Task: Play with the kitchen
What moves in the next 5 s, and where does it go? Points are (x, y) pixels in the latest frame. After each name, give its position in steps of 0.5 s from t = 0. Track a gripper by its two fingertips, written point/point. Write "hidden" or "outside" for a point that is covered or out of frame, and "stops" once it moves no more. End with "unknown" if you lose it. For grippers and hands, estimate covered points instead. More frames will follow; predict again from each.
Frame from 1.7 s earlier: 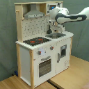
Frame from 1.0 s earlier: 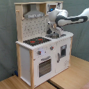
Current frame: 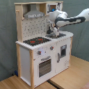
gripper: (53, 32)/(56, 36) (53, 32)/(55, 36) (55, 31)/(55, 35) (56, 32)/(56, 36) (56, 34)/(55, 38) (55, 36)/(54, 39) (55, 37)/(54, 40) (55, 38)/(54, 39) (54, 39)/(54, 39) (55, 39)/(55, 39) (56, 37)/(56, 37)

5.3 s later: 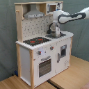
small silver metal pot: (56, 34) (53, 32) (49, 33) (46, 33) (43, 33) (41, 33) (38, 33) (36, 33) (34, 33) (33, 33) (33, 35)
gripper: (57, 36)/(57, 36) (55, 34)/(55, 34) (51, 34)/(51, 34) (48, 35)/(48, 35) (46, 35)/(46, 35) (44, 36)/(44, 36) (42, 36)/(42, 36) (40, 36)/(40, 36) (38, 36)/(38, 36) (37, 36)/(37, 36) (36, 36)/(36, 36)

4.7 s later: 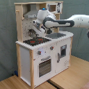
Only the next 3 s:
small silver metal pot: (32, 33) (33, 35) (33, 37) (33, 39) (32, 39) stops
gripper: (37, 36)/(37, 36) (36, 36)/(36, 36) (38, 39)/(38, 39) (37, 40)/(37, 40) (35, 40)/(35, 40) (33, 37)/(38, 40) (35, 34)/(40, 37)

